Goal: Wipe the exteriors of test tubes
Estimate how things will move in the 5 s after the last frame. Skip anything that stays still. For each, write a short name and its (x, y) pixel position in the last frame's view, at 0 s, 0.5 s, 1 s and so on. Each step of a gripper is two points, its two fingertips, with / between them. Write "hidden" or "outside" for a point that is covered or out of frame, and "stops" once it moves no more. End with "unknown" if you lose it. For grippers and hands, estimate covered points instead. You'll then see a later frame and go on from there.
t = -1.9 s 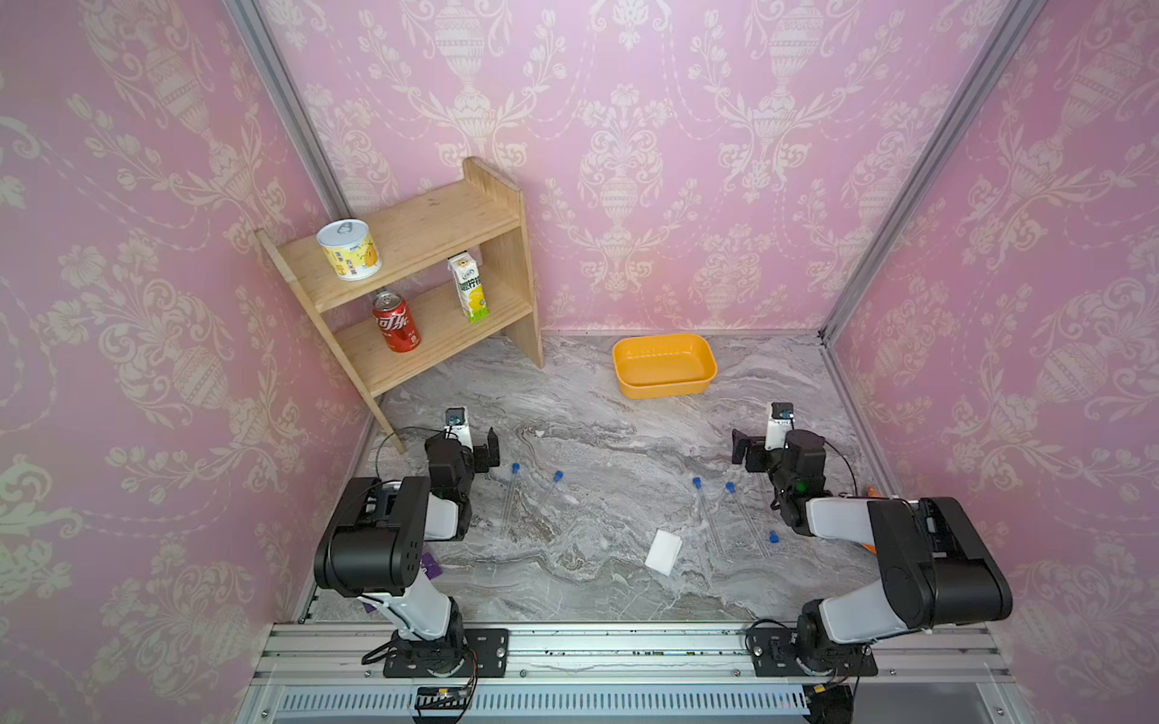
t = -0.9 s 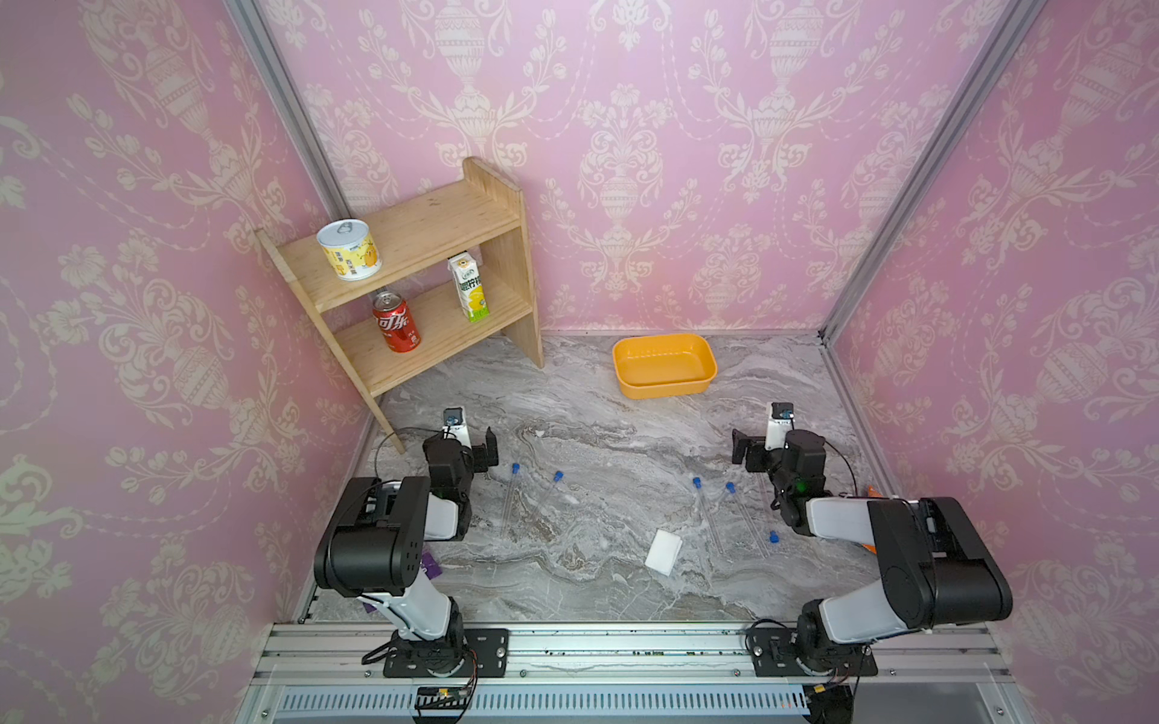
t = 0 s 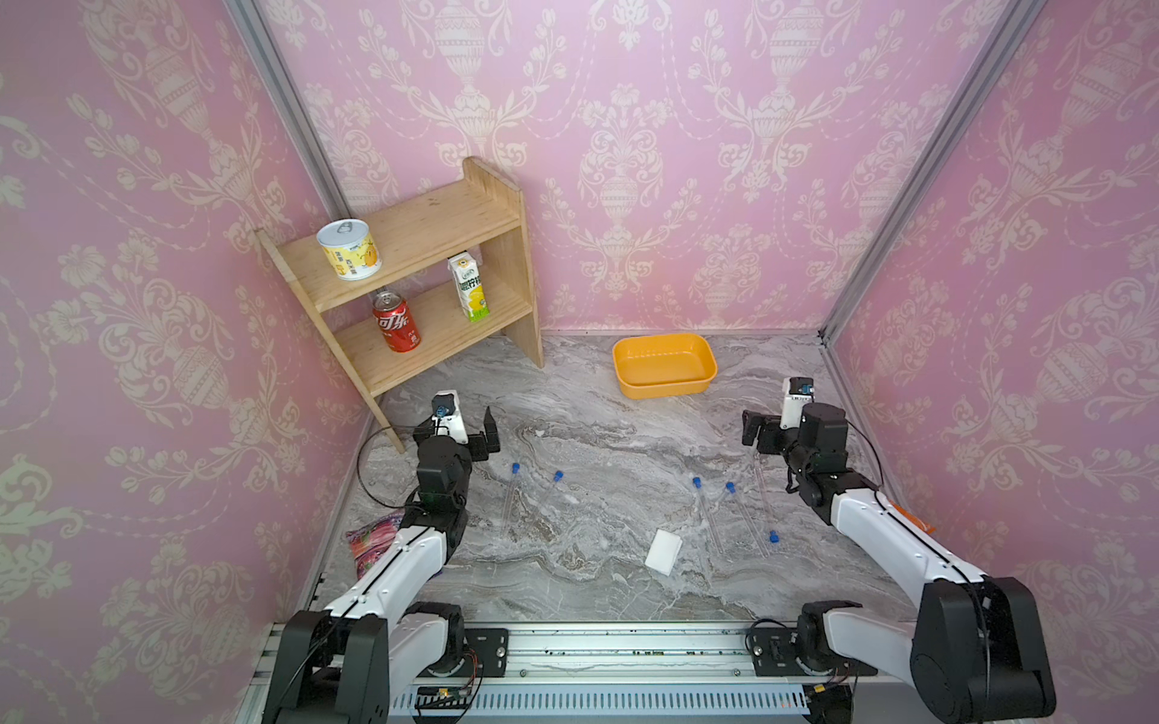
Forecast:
yellow plastic tray: (665, 366) (665, 366) (665, 366) (665, 366) (660, 369) (653, 376) (646, 382) (636, 406) (629, 443) (624, 470) (620, 472)
robot's left gripper: (439, 414)/(488, 410) (457, 406)/(504, 394) (498, 422)/(538, 412) (504, 434)/(543, 423) (502, 438)/(541, 427) (500, 451)/(540, 440) (500, 451)/(539, 441) (500, 454)/(539, 443) (502, 459)/(541, 447) stops
robot's right gripper: (745, 413)/(789, 416) (751, 410)/(797, 420) (727, 374)/(760, 385) (691, 370)/(713, 389) (680, 368)/(694, 384) (680, 378)/(685, 383) (681, 388)/(683, 390) (681, 408)/(683, 409) (660, 438)/(663, 439) (661, 456)/(664, 457) (652, 463)/(666, 468)

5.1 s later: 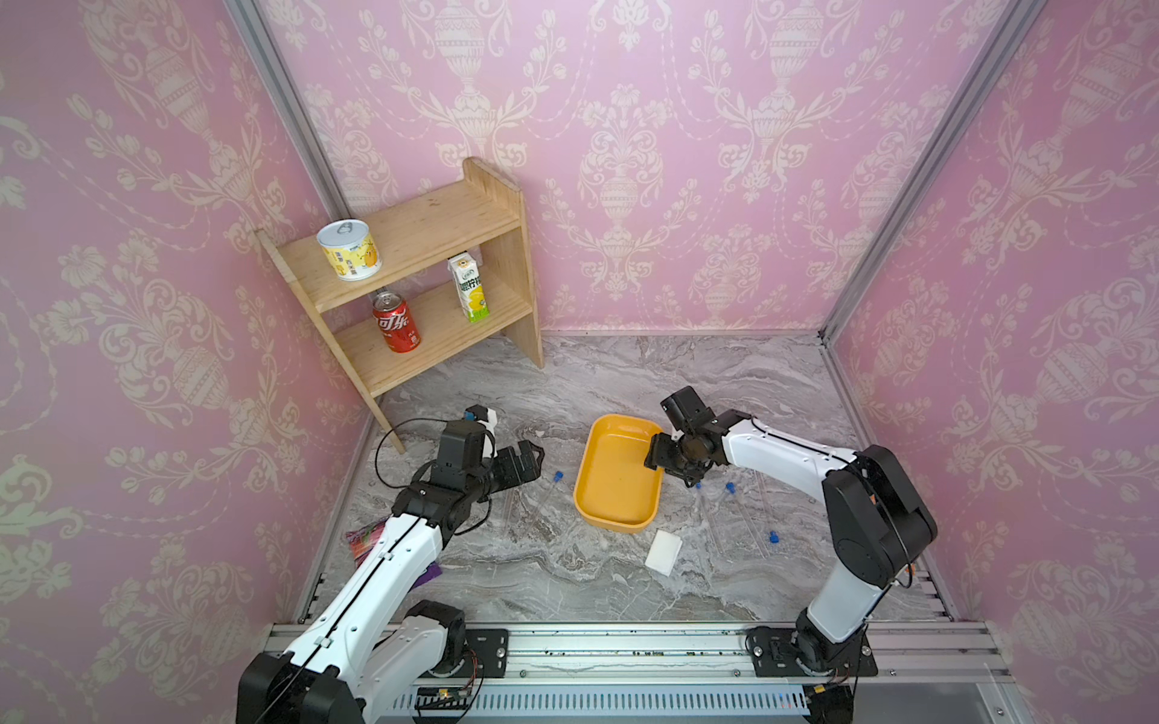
blue-capped test tube: (706, 514) (706, 514) (706, 514) (706, 514) (706, 514) (706, 514) (706, 514) (706, 514) (720, 512) (754, 508) (764, 507)
robot's left gripper: (503, 466)/(543, 453) (503, 469)/(544, 456) (508, 467)/(551, 457) (515, 471)/(559, 465) (534, 462)/(579, 462) (538, 465)/(583, 467) (539, 464)/(584, 465) (559, 466)/(604, 474) (589, 483)/(634, 503) (651, 513)/(689, 543) (662, 544)/(675, 554)
robot's right gripper: (647, 462)/(671, 471) (666, 448)/(710, 458) (703, 467)/(729, 468) (695, 470)/(712, 469) (694, 474)/(706, 474) (691, 479)/(701, 478) (692, 481)/(700, 480) (693, 481)/(699, 480) (706, 465)/(712, 465) (763, 458)/(770, 459) (764, 463)/(770, 465)

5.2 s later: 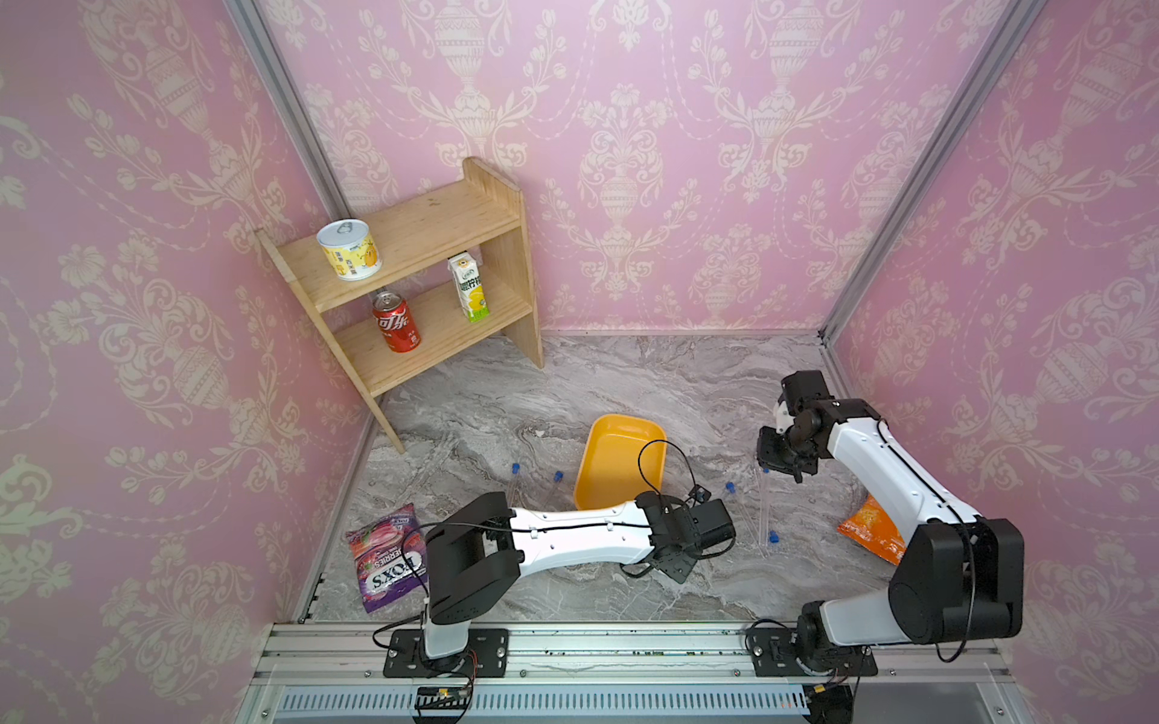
blue-capped test tube: (762, 507) (762, 507) (762, 507) (757, 505) (753, 504) (734, 490) (705, 468) (699, 463) stops
robot's left gripper: (661, 547)/(673, 556) (658, 551)/(671, 561) (654, 555)/(668, 566) (658, 560)/(667, 567) (665, 559)/(666, 560) (681, 483)/(683, 484) (681, 471)/(683, 472) (691, 468)/(692, 469) (701, 460)/(703, 460) (685, 476)/(686, 477) (666, 496)/(667, 497)
robot's right gripper: (762, 463)/(769, 465) (761, 463)/(768, 465) (761, 463)/(767, 465) (761, 463)/(767, 465) (758, 463)/(764, 464) (717, 454)/(722, 456) (708, 423)/(713, 426) (706, 419)/(711, 421) (708, 420)/(712, 423) (711, 418)/(715, 421) (711, 412)/(715, 414)

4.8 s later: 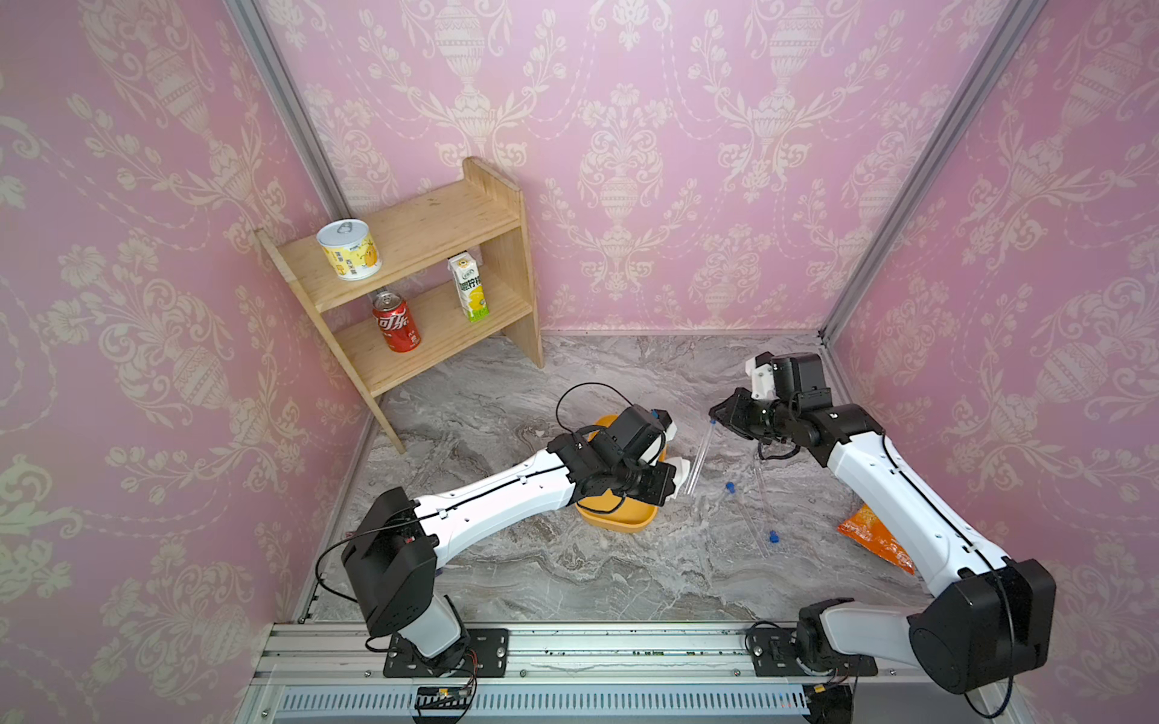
white wipe: (677, 474) (679, 480) (681, 478) (691, 462) (698, 450) (694, 454) (685, 468) (680, 475) (691, 451) (684, 436) (653, 434)
robot's left gripper: (671, 489)/(673, 489) (674, 495)/(675, 495) (678, 493)/(680, 494) (689, 480)/(690, 481) (697, 458)/(698, 459) (685, 475)/(686, 475) (666, 503)/(667, 504) (675, 494)/(677, 495) (691, 462)/(692, 462) (684, 450)/(686, 450) (650, 449)/(652, 449)

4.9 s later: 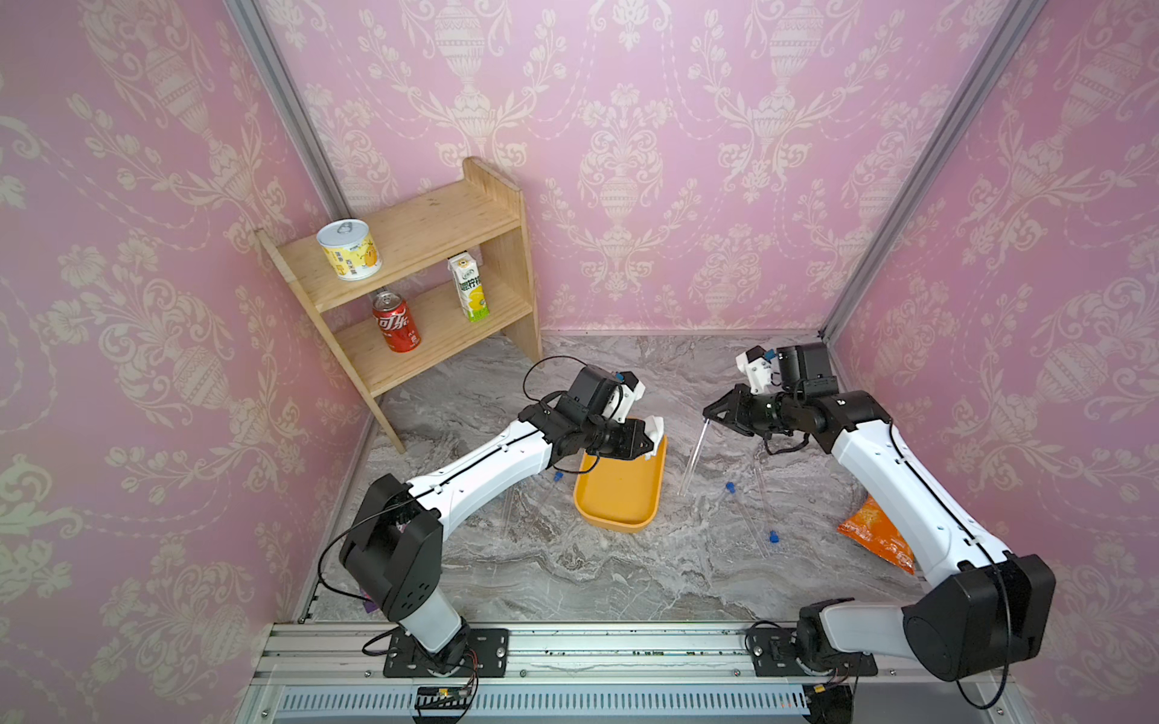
white wipe: (652, 434) (659, 433) (659, 449) (659, 466) (659, 480) (665, 477) (674, 460) (677, 440) (675, 434) (674, 464) (674, 489)
robot's left gripper: (651, 447)/(652, 447) (661, 445)/(662, 445) (661, 448)/(663, 448) (663, 476)/(664, 476) (659, 498)/(660, 498) (666, 490)/(667, 490) (669, 473)/(670, 473) (674, 449)/(675, 449) (675, 444)/(676, 444) (670, 470)/(671, 470) (675, 504)/(676, 504)
robot's right gripper: (705, 412)/(709, 414) (691, 411)/(694, 413) (674, 415)/(678, 416) (676, 413)/(680, 414) (676, 412)/(680, 413) (676, 414)/(680, 415) (678, 416)/(681, 417) (679, 416)/(683, 417) (679, 416)/(683, 418) (681, 415)/(685, 417) (685, 407)/(689, 408)

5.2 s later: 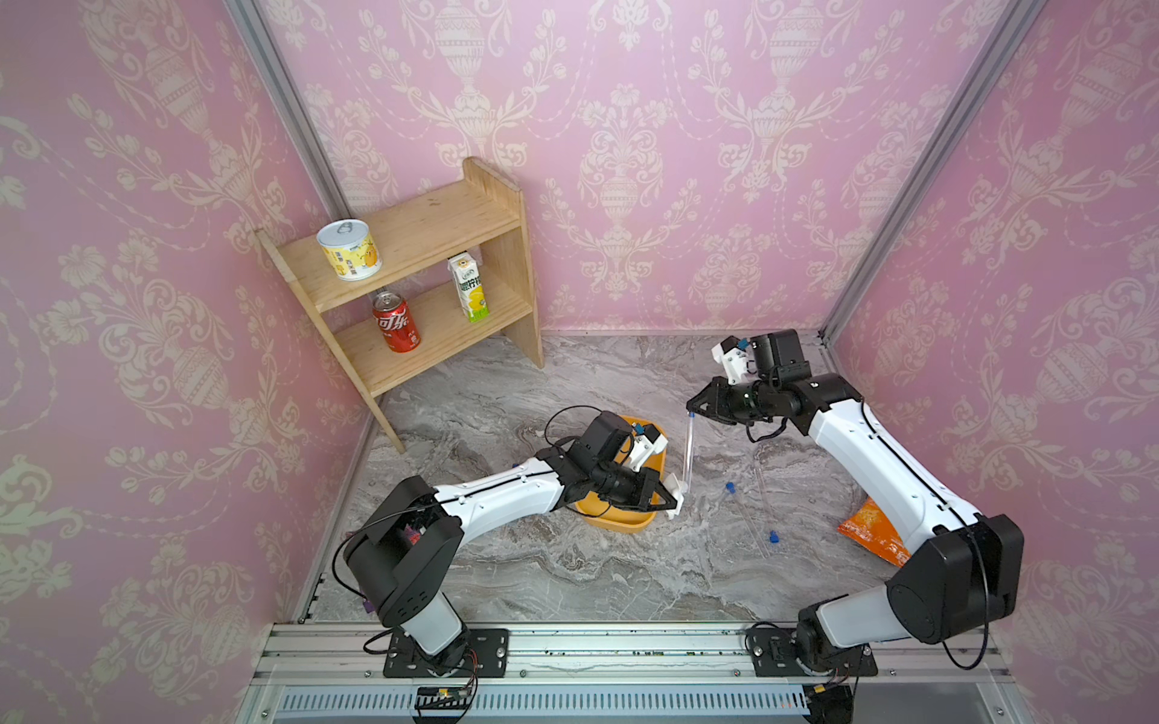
white wipe: (674, 494) (688, 494) (688, 480) (696, 463) (700, 447) (676, 436) (612, 425) (555, 417) (536, 423) (545, 430) (547, 429)
blue-capped test tube: (688, 449) (699, 445) (699, 445) (701, 446) (707, 446) (696, 445) (656, 449) (619, 454) (607, 465) (597, 474) (594, 474)
robot's left gripper: (674, 506)/(675, 506) (679, 508)/(681, 509) (675, 500)/(676, 502) (685, 481)/(686, 482) (686, 463)/(688, 464) (688, 419)/(690, 421) (615, 407)/(618, 408) (547, 436)/(551, 437) (533, 441)/(537, 441) (543, 449)/(547, 449) (546, 447)/(550, 448)
robot's right gripper: (689, 405)/(693, 406) (701, 401)/(705, 403) (700, 403)/(705, 405) (701, 404)/(705, 406) (705, 406)/(709, 408) (704, 409)/(708, 411) (675, 406)/(678, 409) (625, 414)/(629, 416) (619, 425)/(623, 428) (612, 438)/(617, 441) (600, 427)/(628, 446)

